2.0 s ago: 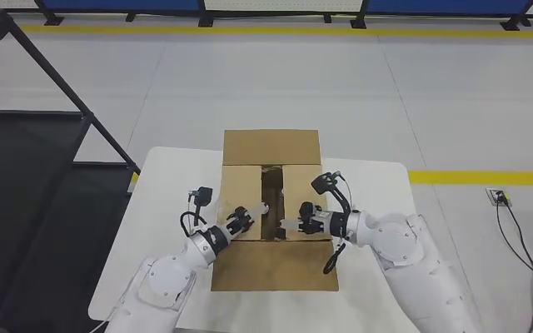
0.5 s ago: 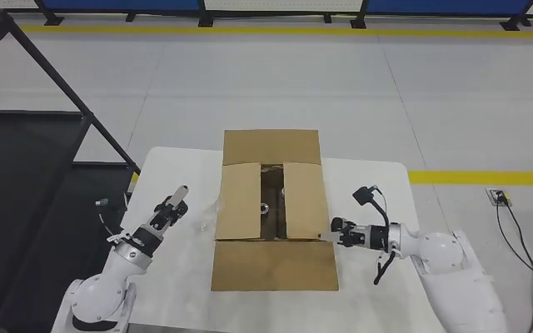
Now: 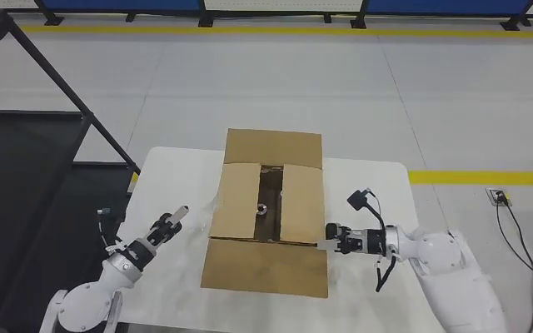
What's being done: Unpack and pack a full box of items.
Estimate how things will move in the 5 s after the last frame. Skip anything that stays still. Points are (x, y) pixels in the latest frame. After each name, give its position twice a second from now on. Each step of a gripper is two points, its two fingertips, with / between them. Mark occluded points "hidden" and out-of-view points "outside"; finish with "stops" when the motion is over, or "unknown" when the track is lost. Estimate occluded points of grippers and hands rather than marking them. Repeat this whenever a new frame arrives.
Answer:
brown cardboard box: (268, 211) (268, 211) (268, 210) (270, 201) (272, 200) (272, 200) (273, 207) stops
robot's left gripper: (174, 219)/(186, 207) (164, 263)/(195, 263) (184, 263)/(215, 269) (193, 244)/(216, 247) (202, 224)/(224, 223) (209, 219)/(233, 217) (212, 218)/(237, 217) (215, 216)/(240, 216) (217, 214)/(242, 214) stops
robot's right gripper: (316, 246)/(326, 231) (323, 235)/(334, 225) (334, 204)/(342, 204) (324, 156)/(340, 167) (322, 154)/(338, 165) (308, 140)/(325, 155) (313, 138)/(321, 150) (312, 142)/(316, 156) (299, 150)/(308, 174) (300, 160)/(303, 183) (304, 165)/(305, 190)

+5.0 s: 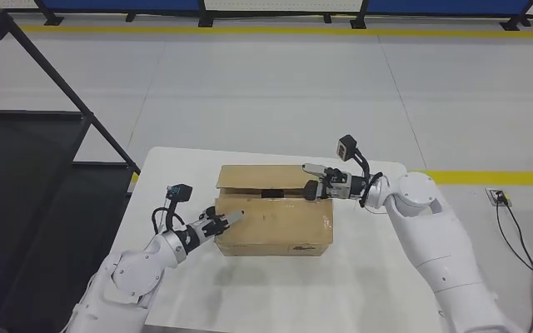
clear packing tape strip: (207, 215) (207, 215) (207, 215) (207, 215) (207, 215) (207, 212) (207, 208) (201, 203) (196, 197) (191, 188) (191, 181)
robot's left gripper: (216, 213)/(243, 212) (172, 192)/(185, 178) (150, 216)/(160, 193) (165, 233)/(196, 221) (165, 213)/(208, 217) (175, 207)/(216, 212) (170, 203)/(211, 201) (158, 199)/(202, 194) (146, 197)/(189, 186) (142, 194)/(182, 177) (138, 192)/(177, 173)
robot's right gripper: (304, 165)/(305, 190) (305, 171)/(306, 193) (304, 177)/(305, 195) (302, 177)/(304, 195) (303, 175)/(305, 194) (300, 173)/(303, 192) (298, 175)/(303, 194) (300, 176)/(304, 195) (301, 177)/(304, 196) (302, 178)/(305, 196) (306, 172)/(306, 192)

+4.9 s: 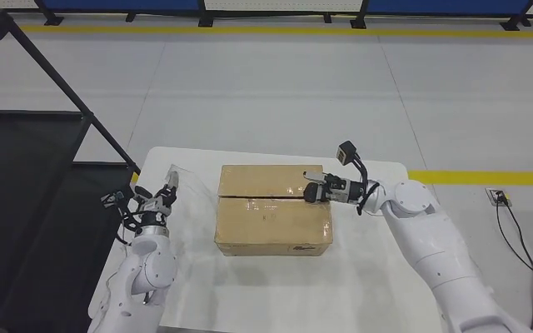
clear packing tape strip: (191, 179) (192, 191) (197, 206) (203, 217) (205, 219) (206, 219) (205, 213) (204, 205) (199, 193) (196, 198) (207, 206)
robot's left gripper: (138, 191)/(177, 172) (146, 205)/(189, 193) (129, 216)/(173, 203) (156, 222)/(166, 197) (178, 229)/(187, 201) (203, 227)/(195, 192) (210, 218)/(198, 182) (202, 205)/(185, 173) (191, 193)/(166, 166) (190, 202)/(170, 176) (200, 214)/(181, 184)

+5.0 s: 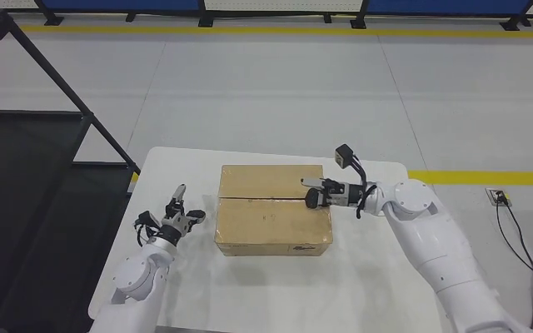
clear packing tape strip: (207, 206) (205, 203) (201, 194) (199, 192) (198, 196) (202, 201) (205, 202) (202, 190) (189, 185) (172, 182) (176, 176)
robot's left gripper: (200, 214)/(181, 184) (213, 210)/(194, 179) (207, 195)/(184, 167) (190, 183)/(164, 162) (191, 185)/(164, 163) (201, 212)/(185, 185) (212, 212)/(193, 181) (212, 195)/(189, 166) (198, 179)/(172, 157) (185, 182)/(168, 165) (191, 179)/(187, 164)
robot's right gripper: (303, 179)/(307, 198) (301, 178)/(306, 197) (300, 179)/(306, 197) (299, 180)/(305, 198) (301, 182)/(306, 200) (301, 184)/(307, 201) (301, 185)/(307, 202) (301, 185)/(307, 202) (300, 185)/(307, 202) (301, 183)/(307, 200) (312, 173)/(313, 196)

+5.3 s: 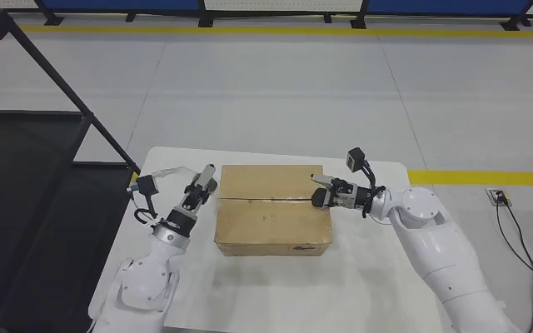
clear packing tape strip: (178, 172) (219, 182) (238, 188) (244, 191) (250, 194) (254, 196) stops
robot's left gripper: (207, 178)/(211, 166) (235, 179)/(247, 169) (251, 180)/(268, 171) (263, 182)/(284, 173) (274, 183)/(298, 176) (285, 185)/(313, 178) (296, 188)/(326, 184) (295, 185)/(321, 184) (297, 191)/(315, 187) (279, 169)/(288, 166) (151, 179)/(150, 173)
robot's right gripper: (313, 174)/(313, 197) (312, 178)/(314, 200) (315, 189)/(313, 203) (335, 213)/(328, 217) (345, 216)/(335, 221) (353, 219)/(341, 223) (356, 218)/(344, 224) (346, 205)/(346, 207) (344, 199)/(349, 203) (335, 203)/(349, 196) (329, 206)/(348, 192)

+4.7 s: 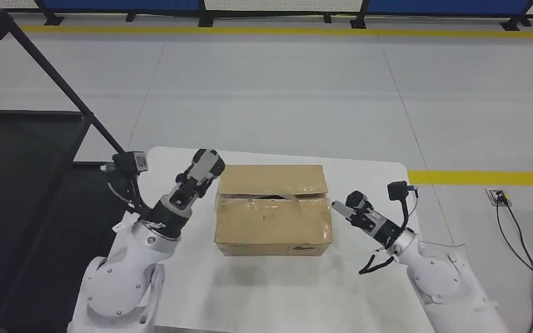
robot's left gripper: (214, 156)/(212, 154) (151, 185)/(150, 177) (165, 193)/(168, 184) (168, 194)/(170, 187) (183, 196)/(190, 194) (200, 192)/(207, 190) (199, 191)/(203, 186) (210, 194)/(216, 186) (207, 187)/(215, 178) (219, 190)/(229, 182) (226, 194)/(239, 185)
robot's right gripper: (332, 205)/(349, 196) (298, 224)/(335, 191) (285, 228)/(324, 191) (278, 211)/(300, 190) (286, 205)/(287, 204) (278, 211)/(278, 211) (275, 213)/(275, 213) (267, 210)/(267, 209) (262, 207)/(263, 207) (257, 205)/(257, 205) (263, 195)/(263, 195)

